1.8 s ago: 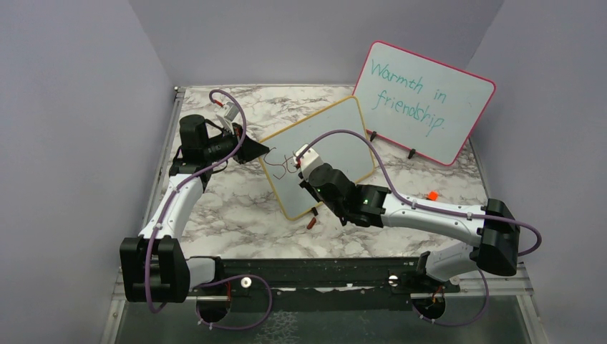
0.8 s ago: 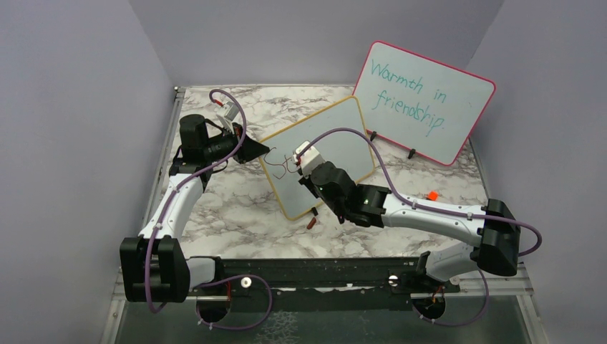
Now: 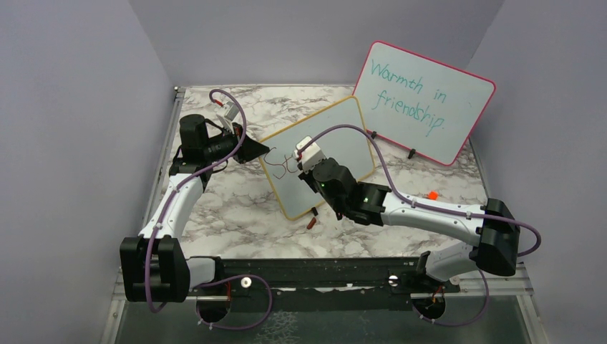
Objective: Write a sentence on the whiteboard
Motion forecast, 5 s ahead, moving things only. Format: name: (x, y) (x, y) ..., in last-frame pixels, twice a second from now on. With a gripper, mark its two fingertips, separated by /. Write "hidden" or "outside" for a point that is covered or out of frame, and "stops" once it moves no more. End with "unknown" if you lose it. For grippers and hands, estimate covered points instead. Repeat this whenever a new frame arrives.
white marker pen: (304, 169) (305, 167) (312, 162) (316, 161) (317, 162) (316, 162) (315, 162) (314, 164) (315, 166) stops
robot's right gripper: (308, 164)/(310, 162) (309, 163)/(312, 161) (311, 160)/(314, 158) (317, 162)/(319, 160) (317, 162)/(319, 160) (315, 161)/(318, 160) (313, 163)/(315, 161) (313, 168)/(315, 166) (316, 171)/(318, 169) (318, 172)/(320, 170) (321, 171)/(323, 169)

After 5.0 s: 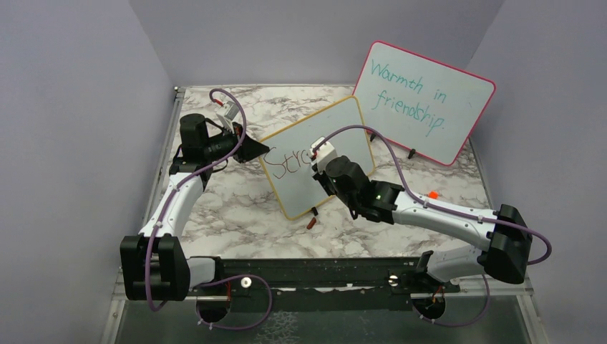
white marker pen: (318, 168) (318, 165) (318, 162) (317, 159) (316, 158) (317, 159) (322, 159) (323, 156) (322, 156) (322, 159) (324, 161)
robot's right gripper: (321, 171)/(323, 169) (322, 166)/(324, 165) (320, 162)/(323, 161) (317, 159)/(320, 157) (315, 160)/(318, 158) (315, 161)/(317, 159) (321, 159)/(324, 157) (321, 156)/(324, 154) (321, 157)/(323, 155) (323, 162)/(326, 161) (326, 167)/(328, 165)

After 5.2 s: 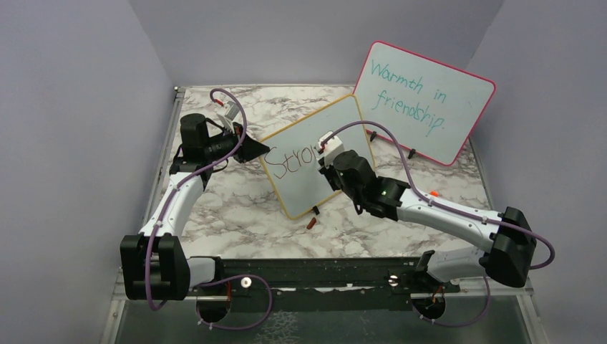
white marker pen: (324, 163) (325, 162) (323, 159) (324, 156) (327, 155) (329, 157) (332, 162) (335, 156) (335, 153) stops
robot's right gripper: (326, 167)/(328, 165) (324, 162)/(326, 160) (322, 160)/(324, 158) (323, 155)/(326, 154) (326, 153)/(329, 151) (329, 159)/(332, 158) (332, 164)/(334, 162) (334, 156)/(336, 155) (334, 153)/(337, 151) stops

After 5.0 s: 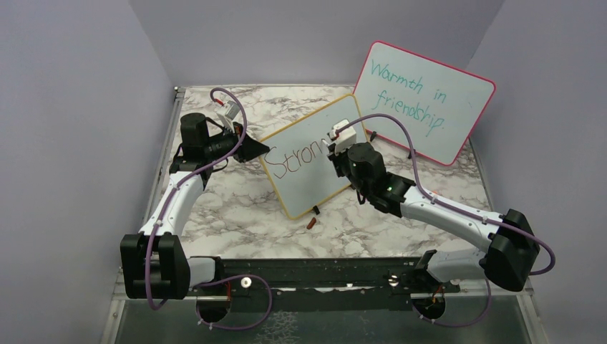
white marker pen: (334, 151) (333, 153) (334, 158) (335, 159) (337, 158) (337, 155) (336, 151) (336, 152) (339, 157) (339, 161) (340, 165)
robot's right gripper: (330, 152)/(333, 150) (329, 153)/(331, 152) (330, 158)/(333, 156) (333, 160)/(336, 158) (336, 158)/(339, 157) (336, 154)/(338, 153) (335, 150)/(337, 148) (335, 152)/(338, 150) (338, 159)/(341, 157) (340, 165)/(342, 164) (337, 170)/(340, 168)

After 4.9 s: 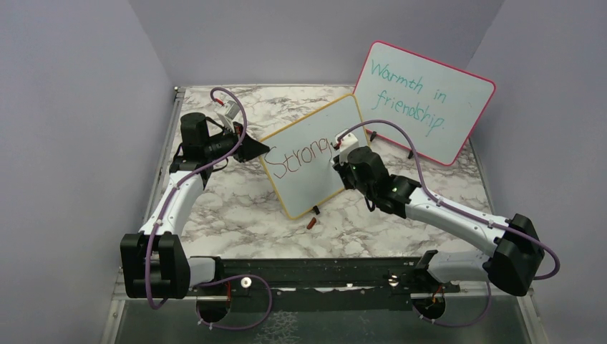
white marker pen: (340, 164) (340, 166) (346, 159) (356, 149) (355, 146) (352, 143) (351, 140) (351, 139) (350, 142) stops
robot's right gripper: (338, 169)/(340, 168) (335, 168)/(337, 167) (342, 159)/(345, 158) (355, 147)/(358, 146) (351, 145)/(354, 143) (349, 141)/(352, 140) (348, 139)/(350, 138) (346, 139)/(348, 138) (344, 141)/(347, 140) (345, 146)/(347, 145) (347, 148)/(350, 146)

